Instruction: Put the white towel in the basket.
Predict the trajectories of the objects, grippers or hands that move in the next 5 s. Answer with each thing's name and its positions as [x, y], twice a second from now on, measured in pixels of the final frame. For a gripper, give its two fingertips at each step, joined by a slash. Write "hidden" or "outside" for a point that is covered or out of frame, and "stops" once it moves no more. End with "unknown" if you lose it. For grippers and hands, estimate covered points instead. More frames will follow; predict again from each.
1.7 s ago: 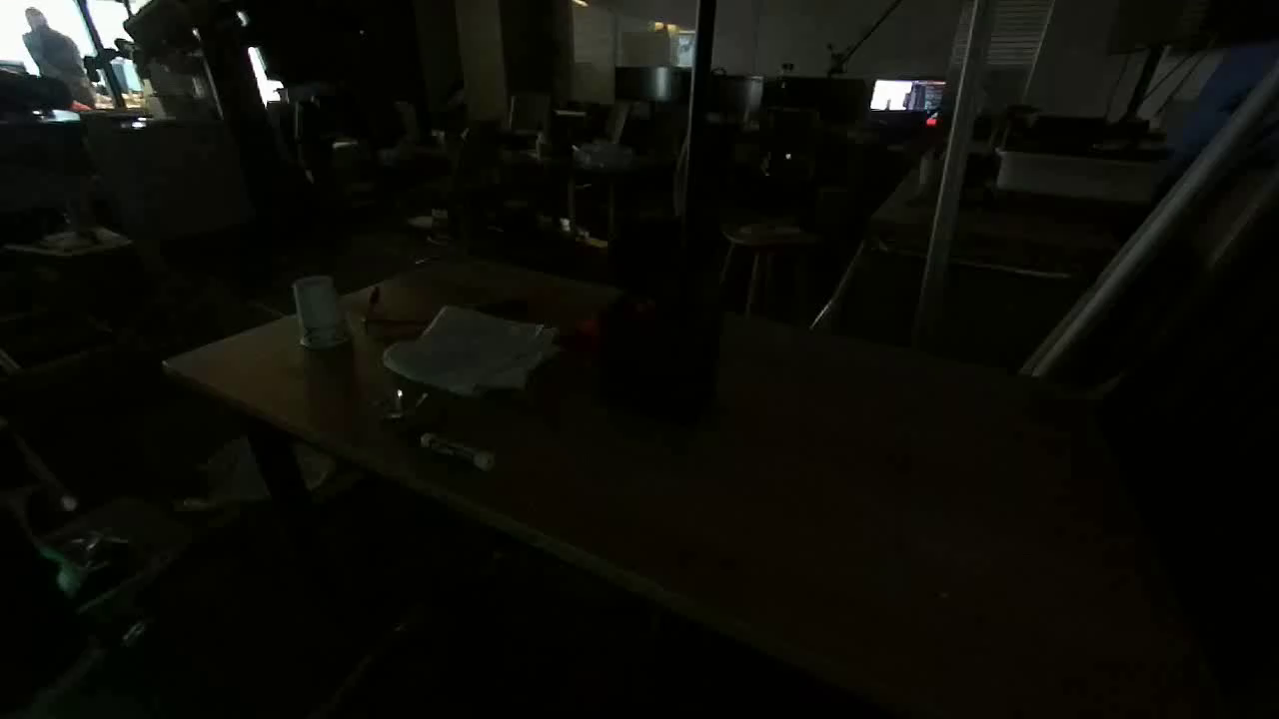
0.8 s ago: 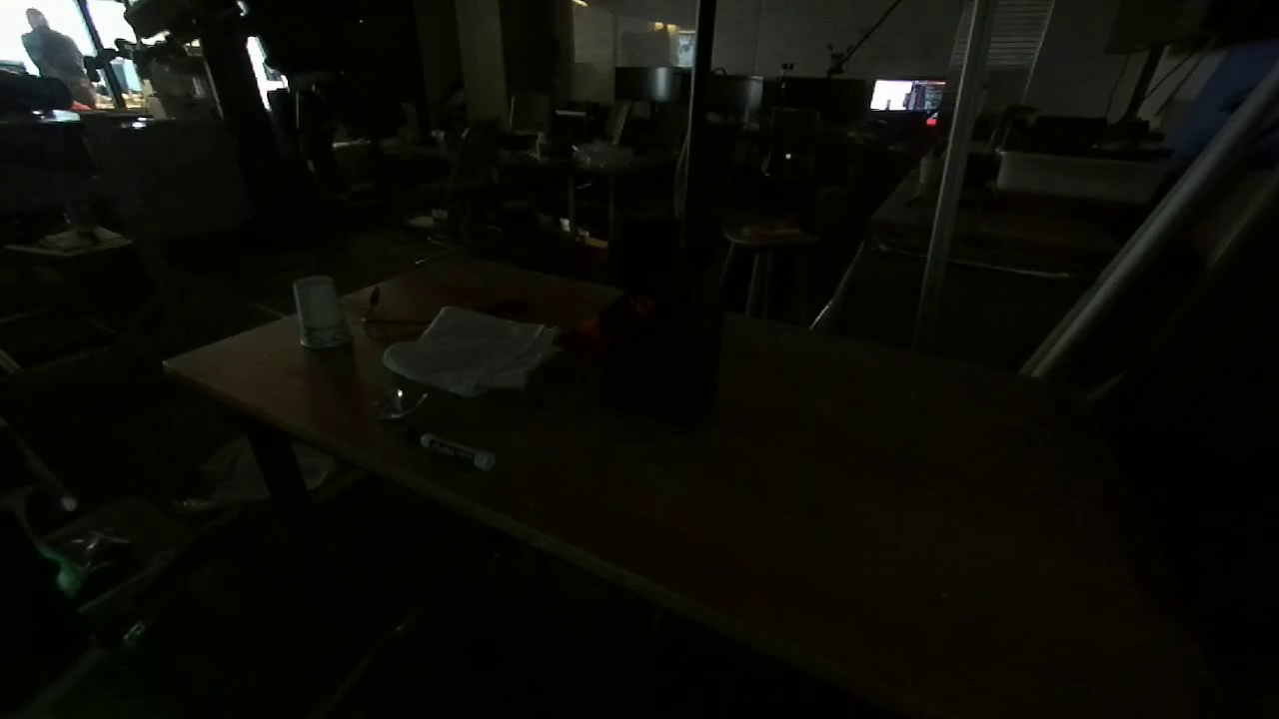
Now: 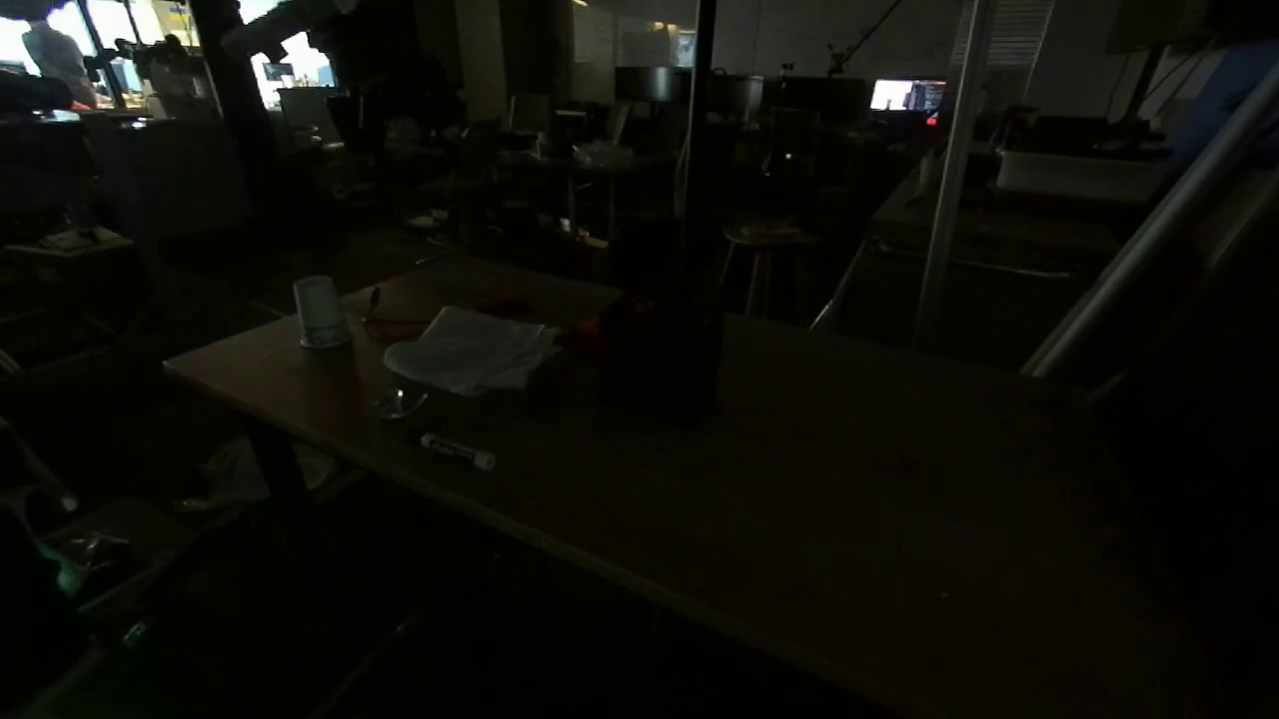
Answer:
white towel: [472, 352] [472, 352] [472, 352] [472, 352] [467, 352] [457, 348] [470, 337] [496, 321] [556, 297] [621, 285] [655, 297]
gripper: [458, 162]/[401, 180] [516, 228]/[462, 234] [504, 297]/[453, 291] [503, 337]/[451, 332] [499, 350]/[453, 346] [471, 347]/[455, 345] [473, 337]/[465, 336] [509, 297]/[501, 297] [563, 271]/[554, 272] [662, 255]/[652, 257] [684, 285]/[674, 287]

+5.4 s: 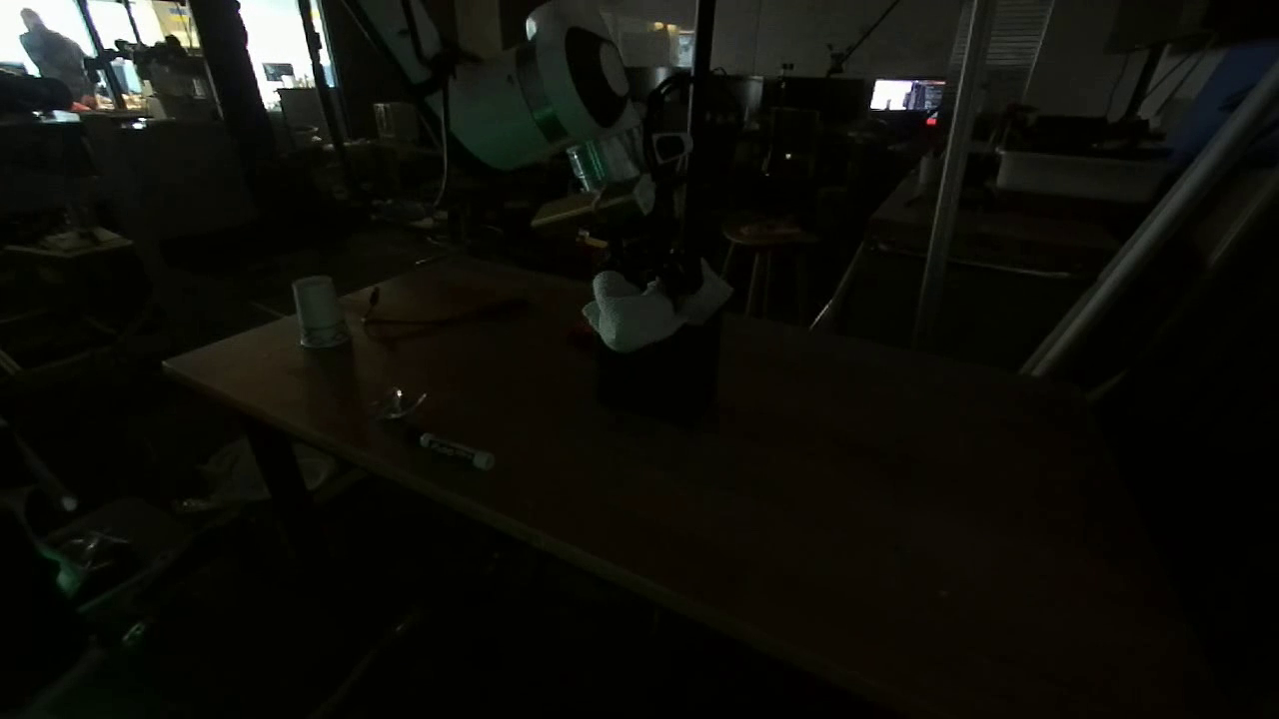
white towel: [653, 308] [646, 306] [633, 304] [611, 292] [578, 276] [578, 274] [578, 274] [578, 274] [578, 274] [578, 275] [567, 276]
black basket: [659, 357] [650, 354] [637, 347] [613, 337] [580, 322] stops
gripper: [676, 321]/[666, 322] [673, 329]/[663, 330] [663, 341]/[653, 342] [644, 329]/[637, 330] [606, 266]/[570, 273] [552, 216]/[500, 229] [550, 208]/[522, 219] [580, 212]/[580, 212] [591, 235]/[591, 235] [591, 265]/[590, 266] [587, 280]/[586, 280]

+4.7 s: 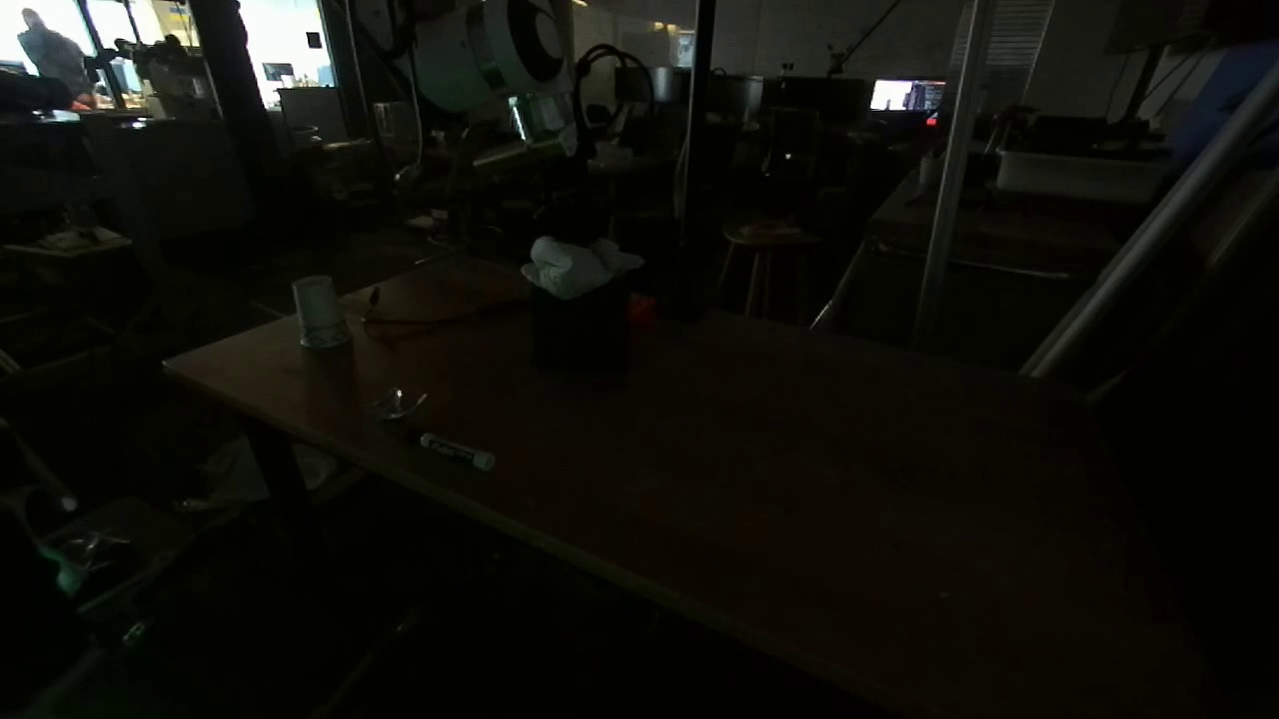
white towel: [578, 276] [558, 276] [532, 284] stops
black basket: [580, 320] [562, 317] [538, 316] stops
gripper: [593, 270]/[592, 270] [574, 291]/[574, 291] [549, 314]/[549, 314] [540, 326]/[540, 326] [535, 324]/[535, 324] [532, 284]/[532, 284] [534, 241]/[533, 241] [521, 243]/[521, 243] [508, 255]/[508, 255] [519, 274]/[519, 274] [534, 282]/[534, 282]

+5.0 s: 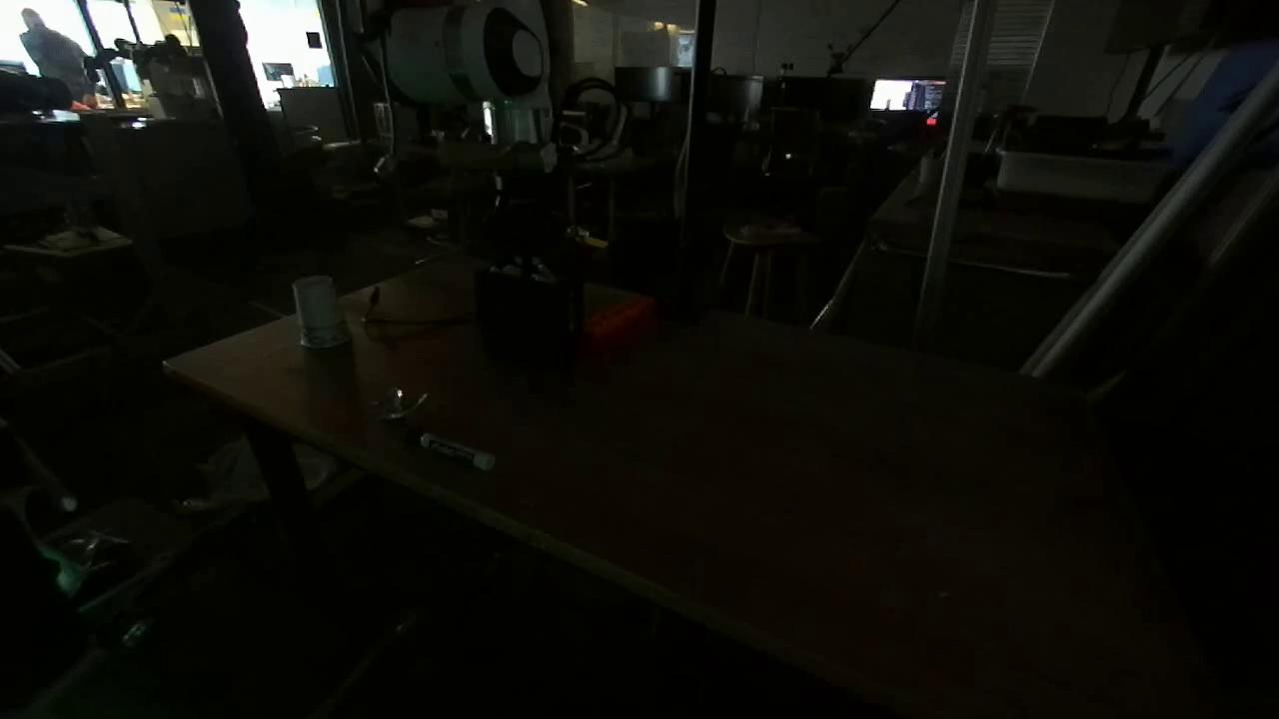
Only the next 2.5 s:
gripper: [534, 282]/[534, 282] [532, 305]/[532, 305] [530, 323]/[529, 323] [531, 311]/[531, 311] [529, 243]/[529, 243] [509, 210]/[508, 210]

